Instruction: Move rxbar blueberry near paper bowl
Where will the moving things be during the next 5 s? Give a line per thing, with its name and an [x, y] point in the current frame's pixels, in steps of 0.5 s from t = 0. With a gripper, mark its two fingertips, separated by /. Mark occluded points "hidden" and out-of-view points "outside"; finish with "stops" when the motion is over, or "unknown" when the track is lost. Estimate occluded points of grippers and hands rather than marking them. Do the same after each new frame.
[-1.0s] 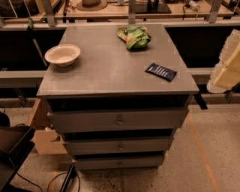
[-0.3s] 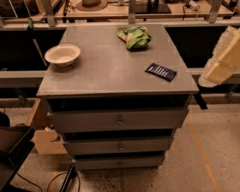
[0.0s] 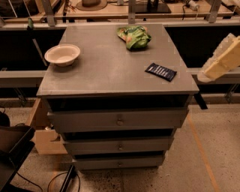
white robot gripper with yellow fingers: [201, 78]/[234, 6] [183, 54]/[217, 2] [174, 48]/[207, 7] [169, 52]/[200, 17] [164, 55]/[193, 26] [164, 64]/[187, 35] [163, 73]/[182, 44] [162, 80]/[178, 54] [159, 87]/[175, 63] [158, 84]/[171, 65] [159, 78]/[165, 68]

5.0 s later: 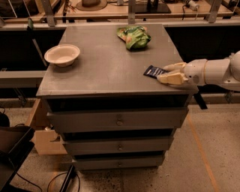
dark blue rxbar snack bar: [159, 74] [159, 71] [157, 64] [147, 35] [133, 13] [120, 17] [108, 21] [98, 30] [94, 48] [94, 48] [99, 56]
white robot gripper with yellow fingers: [159, 78]/[165, 68] [158, 75]/[164, 65] [155, 68]/[161, 57] [143, 39]/[150, 27] [129, 16]/[136, 5] [117, 20]/[123, 10] [104, 24]/[111, 14] [95, 33]/[101, 23] [91, 51]/[97, 41] [91, 50]/[97, 41] [90, 52]/[97, 39]

